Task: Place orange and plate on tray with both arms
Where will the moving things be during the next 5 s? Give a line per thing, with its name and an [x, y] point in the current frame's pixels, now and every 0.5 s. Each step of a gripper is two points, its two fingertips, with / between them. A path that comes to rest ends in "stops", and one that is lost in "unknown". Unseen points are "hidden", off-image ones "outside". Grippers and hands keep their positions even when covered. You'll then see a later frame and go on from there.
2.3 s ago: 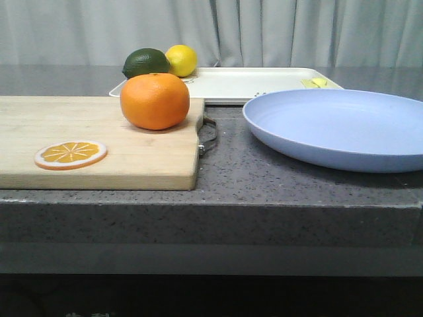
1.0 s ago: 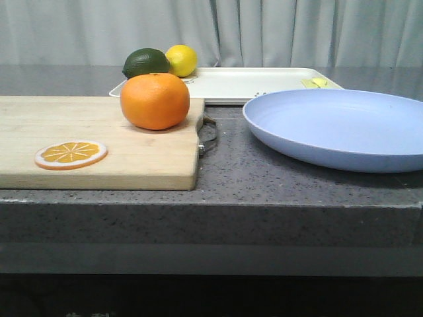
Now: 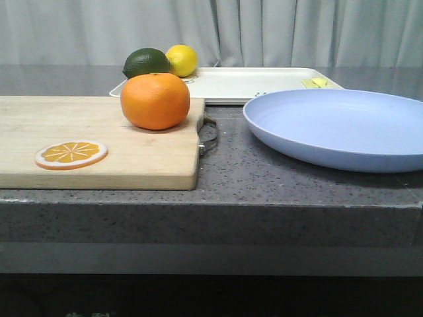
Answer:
orange: [155, 101] [155, 101] [155, 101] [155, 101] [155, 101] [155, 101] [158, 84] [182, 50] [272, 80] [344, 109] [347, 108]
robot's left gripper: outside outside outside outside [112, 8]/[162, 6] [147, 64]/[191, 70] [144, 103]/[184, 113] [174, 56]/[211, 62] [319, 78]/[367, 84] [325, 106]/[385, 118] [339, 42]/[383, 44]

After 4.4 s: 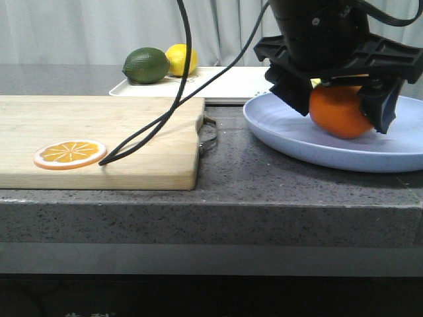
orange: [343, 110] [346, 109] [350, 108] [350, 108] [350, 108] [350, 108] [350, 108] [350, 108] [350, 108] [347, 99] [335, 56]
light blue plate: [349, 129] [349, 129] [349, 129] [349, 129] [349, 129] [349, 129] [349, 129] [349, 129] [349, 129] [347, 119] [335, 76]
robot's left gripper: [327, 104]/[383, 115] [333, 53]/[392, 58] [340, 60]/[341, 60] [295, 66]/[295, 66] [68, 49]/[68, 49] outside outside outside stops

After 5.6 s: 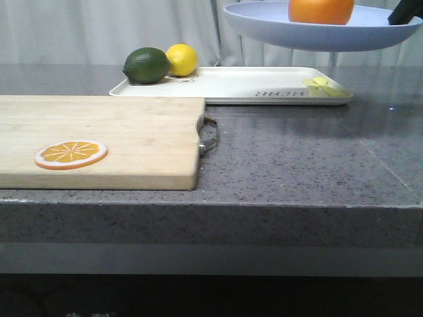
orange: [321, 7] [264, 31] [239, 59] [231, 67] stops
light blue plate: [322, 25] [263, 45] [236, 70] [227, 78] stops
robot's right gripper: [412, 19]/[416, 21] [333, 40]/[335, 41] [295, 75]/[297, 76] [292, 50]/[306, 59] outside outside outside outside outside outside outside

